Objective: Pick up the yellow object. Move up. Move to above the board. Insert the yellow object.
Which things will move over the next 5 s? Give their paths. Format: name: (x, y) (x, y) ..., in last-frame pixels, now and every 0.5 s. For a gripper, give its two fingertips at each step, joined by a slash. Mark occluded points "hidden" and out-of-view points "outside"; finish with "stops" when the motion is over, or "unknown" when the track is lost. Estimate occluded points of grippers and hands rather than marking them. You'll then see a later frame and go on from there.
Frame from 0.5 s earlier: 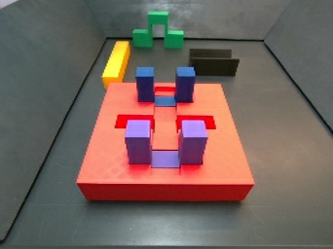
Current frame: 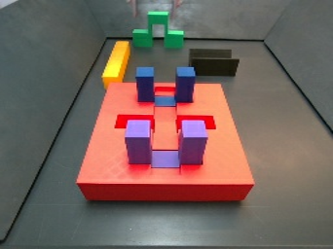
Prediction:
yellow bar: (117, 63) (117, 63) (117, 63) (117, 63) (116, 63) (114, 64) (112, 64) (113, 63) (113, 60) (108, 41) hidden
gripper: (170, 18)/(135, 16) (144, 36)/(113, 34) (139, 55)/(108, 54) (126, 58)/(97, 56) (130, 64)/(102, 63) (122, 65)/(109, 64) (119, 66)/(106, 65) (121, 64)/(108, 64) (120, 63)/(107, 62) (116, 37)/(103, 37) outside

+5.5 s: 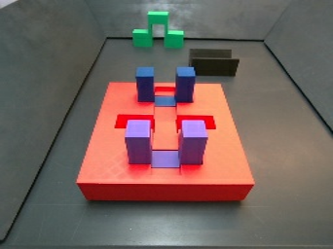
yellow bar: hidden hidden hidden (144, 9) (152, 47) (160, 85) (162, 93) (164, 100) (165, 113) (166, 121) (166, 121)
gripper: outside outside outside outside (190, 51)/(163, 50) (172, 86)/(147, 84) (176, 95)/(151, 94) (178, 95)/(154, 94) (175, 113)/(152, 111) (176, 120)/(154, 118) (176, 119)/(154, 118)

